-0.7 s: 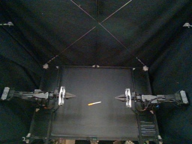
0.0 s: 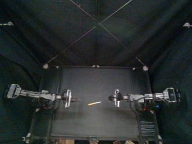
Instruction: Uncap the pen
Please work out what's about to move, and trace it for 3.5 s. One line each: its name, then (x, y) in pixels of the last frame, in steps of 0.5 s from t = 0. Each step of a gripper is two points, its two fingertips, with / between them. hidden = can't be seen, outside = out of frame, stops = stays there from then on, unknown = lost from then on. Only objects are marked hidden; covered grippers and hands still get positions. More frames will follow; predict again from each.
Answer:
left gripper: (81, 100)/(81, 100) (82, 101)/(82, 102) (81, 102)/(81, 103) (81, 102)/(81, 103) (85, 101)/(85, 104) (89, 100)/(88, 104) (89, 100)/(89, 102) (90, 100)/(90, 101)
right gripper: (108, 97)/(108, 100) (102, 99)/(102, 103) (97, 101)/(98, 106) (97, 102)/(98, 104) (98, 101)/(98, 103) (98, 100)/(98, 101) stops

